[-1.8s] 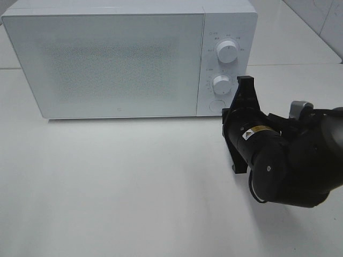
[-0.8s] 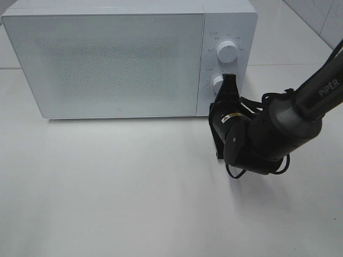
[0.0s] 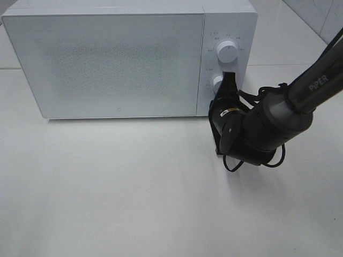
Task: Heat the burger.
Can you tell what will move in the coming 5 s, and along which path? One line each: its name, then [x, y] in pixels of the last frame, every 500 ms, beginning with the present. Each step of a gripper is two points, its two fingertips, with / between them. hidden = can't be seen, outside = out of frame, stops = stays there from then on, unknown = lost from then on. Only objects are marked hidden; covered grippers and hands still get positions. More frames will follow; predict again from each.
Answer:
white microwave door: [110, 65] [107, 74] [104, 82] [79, 105] [47, 123] [39, 127] stops
right gripper: [218, 104]/[218, 107] [217, 104]/[217, 107] [217, 104]/[217, 107] [217, 104]/[217, 107] [221, 100]/[221, 102] [224, 109]/[225, 111] [220, 127]/[222, 128] [213, 148]/[215, 149] [221, 153]/[224, 154] [232, 127]/[234, 129] [230, 99]/[235, 119]

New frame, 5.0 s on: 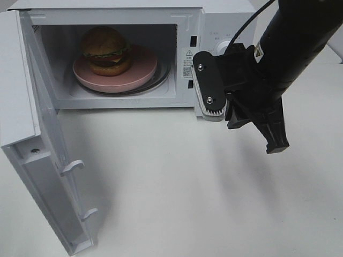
pink plate: [115, 69] [115, 69] [115, 69] [115, 69] [115, 69] [115, 69] [115, 69] [115, 69] [115, 69] [123, 69] [122, 73]
burger: [106, 51] [106, 51] [106, 51] [106, 51] [106, 51] [106, 51] [106, 51] [106, 51] [106, 51] [117, 50] [113, 54]
right gripper: [230, 99]/[235, 119] [220, 86]/[227, 112] [197, 79]/[203, 112] [170, 77]/[176, 111] [149, 73]/[154, 106] [128, 69]/[132, 101] [122, 67]/[125, 97] [122, 65]/[125, 95] [123, 78]/[124, 88] [124, 81]/[125, 86] [125, 85]/[126, 89]

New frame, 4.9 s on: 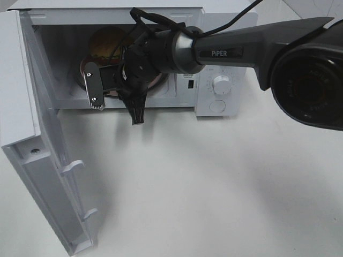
pink plate: [122, 72] [125, 78] [127, 84] [129, 92] [143, 100] [164, 109] [198, 119] [231, 129] [280, 129] [324, 129] [342, 125]
burger: [113, 52] [113, 58] [112, 65] [112, 72] [126, 78] [147, 85] [180, 92] [213, 100] [264, 97] [318, 99] hidden
right gripper: [124, 84]/[125, 88] [129, 89]/[130, 94] [134, 95]/[135, 100] [141, 103]/[143, 108] [159, 112]/[161, 118] [187, 123]/[189, 129] [229, 136]/[231, 142] [271, 149]/[273, 156] [330, 148]/[331, 155] [342, 147]/[342, 154] [342, 147]/[342, 154]

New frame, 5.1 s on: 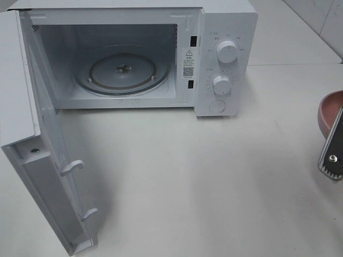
pink plate: [342, 123] hidden hidden [342, 179] stops
right gripper: [342, 147]/[342, 154] [342, 171]/[342, 177] [342, 187]/[342, 193] [342, 191]/[341, 197] [339, 192]/[337, 200] [337, 194]/[333, 202] [341, 190]/[331, 209] [342, 187]/[330, 213] outside outside outside

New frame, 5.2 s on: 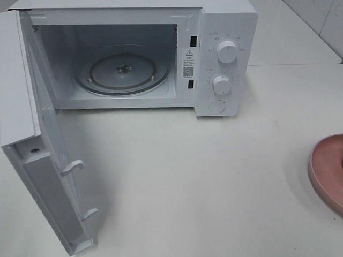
white microwave door: [38, 127] [38, 127] [38, 127] [38, 127] [38, 127] [38, 127] [38, 127] [38, 127] [60, 116] [94, 94] [109, 69]
left gripper: outside outside outside outside outside outside outside outside outside [60, 81]/[63, 83] [95, 63]/[99, 65]

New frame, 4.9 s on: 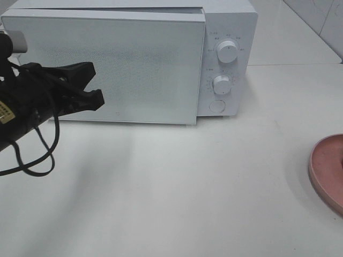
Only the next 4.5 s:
left gripper: [90, 66]/[93, 69] [116, 50]/[120, 51] [136, 49]/[139, 50] [155, 48]/[159, 49] [169, 51]/[173, 52] [184, 79]/[188, 80] [188, 126]/[192, 128] [168, 149]/[173, 152] outside outside

